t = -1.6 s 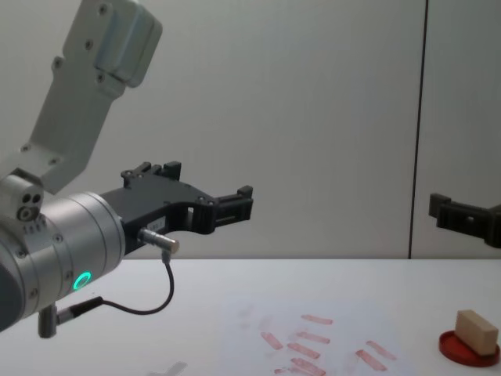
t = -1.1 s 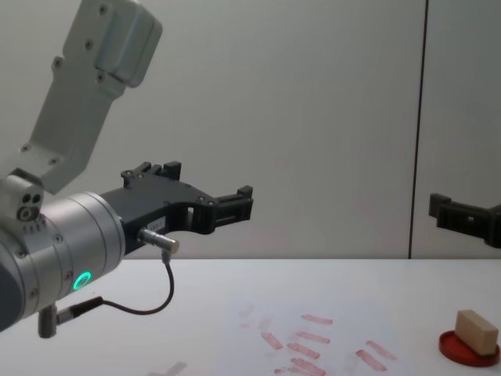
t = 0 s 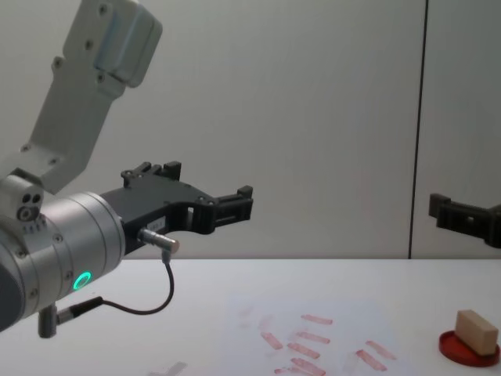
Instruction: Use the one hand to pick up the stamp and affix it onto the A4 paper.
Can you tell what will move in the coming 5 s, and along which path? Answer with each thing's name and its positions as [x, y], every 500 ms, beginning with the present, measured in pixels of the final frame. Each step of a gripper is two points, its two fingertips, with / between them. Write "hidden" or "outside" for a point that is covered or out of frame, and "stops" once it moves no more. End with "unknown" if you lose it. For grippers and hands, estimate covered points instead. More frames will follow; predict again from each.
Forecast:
robot's right gripper: [431, 203]/[499, 191] [440, 227]/outside [461, 268]/outside [467, 274]/outside [475, 286]/outside [469, 289]/outside [458, 302]/outside [445, 311]/outside [439, 319]/[499, 321] [439, 322]/[492, 324] [451, 324]/[478, 325]

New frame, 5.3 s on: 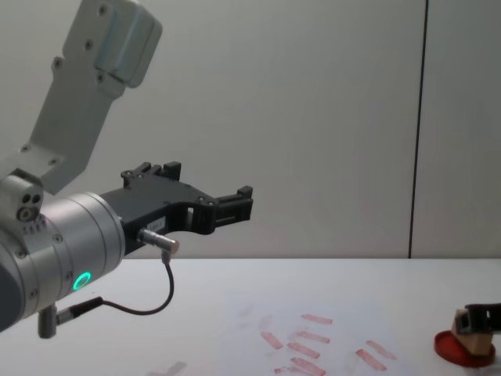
wooden block stamp: [472, 333] [474, 333] [475, 334] [468, 331] [473, 329] [475, 321] [476, 318] [476, 324] [477, 331] [477, 333] [476, 328]
robot's right gripper: [458, 324]/[472, 325] [459, 324]/[473, 325] [460, 327]/[474, 326] [452, 326]/[466, 325] [459, 325]/[473, 323] [462, 310]/[476, 308] [460, 316]/[474, 314] [462, 331]/[476, 329] [462, 330]/[476, 328] [461, 327]/[475, 325] [462, 332]/[476, 330]

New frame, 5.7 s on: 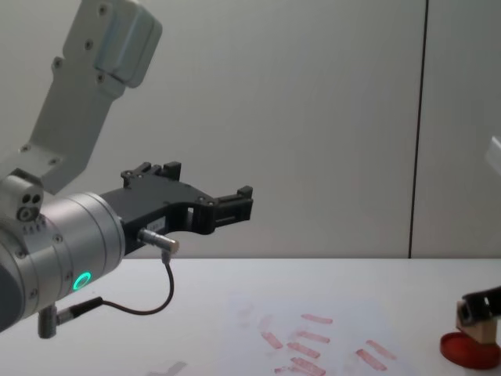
wooden block stamp: [476, 322] [457, 298] [436, 286] [409, 292] [385, 298] [376, 308] [370, 312] [371, 315] [373, 318] [374, 321] [375, 328]
robot's right gripper: [461, 317]/[475, 315] [447, 280]/[460, 278] [422, 280]/[435, 278] [393, 285]/[405, 283] [371, 294]/[383, 292] [361, 305]/[373, 303] [356, 309]/[368, 307] [358, 313]/[370, 312] [360, 317]/[372, 315] [362, 324]/[374, 322] [365, 332]/[377, 330]

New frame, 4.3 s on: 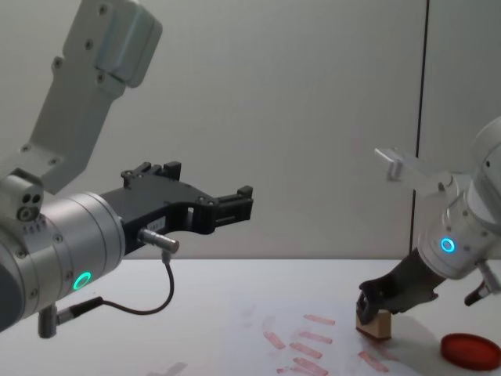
wooden block stamp: [373, 319] [374, 325] [377, 331] [376, 324] [375, 317] [359, 259] [377, 246] [436, 266] [462, 281] [477, 299] [479, 313]
robot's right gripper: [362, 320]/[373, 319] [363, 328]/[375, 326] [367, 339]/[379, 337] [369, 344]/[381, 342] [361, 319]/[373, 317] [347, 262]/[358, 260] [366, 251]/[378, 250] [424, 270]/[436, 269] [453, 287]/[466, 286] [464, 305]/[477, 304] [467, 320]/[480, 318]

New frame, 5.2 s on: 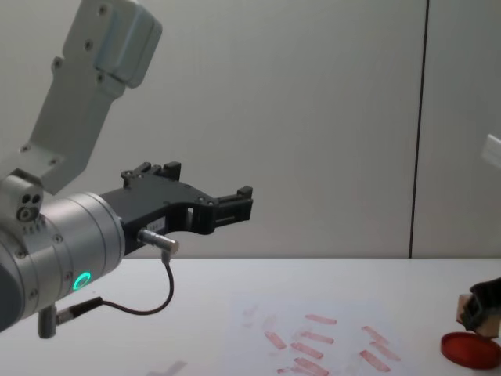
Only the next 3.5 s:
wooden block stamp: [478, 316] [476, 320] [474, 328] [475, 335] stops
robot's right gripper: [464, 322]/[477, 320] [462, 327]/[475, 325] [460, 335]/[473, 333] [457, 338]/[476, 335] [443, 341]/[488, 334] [431, 330]/[487, 321] [403, 291]/[454, 282] [376, 268]/[421, 257]

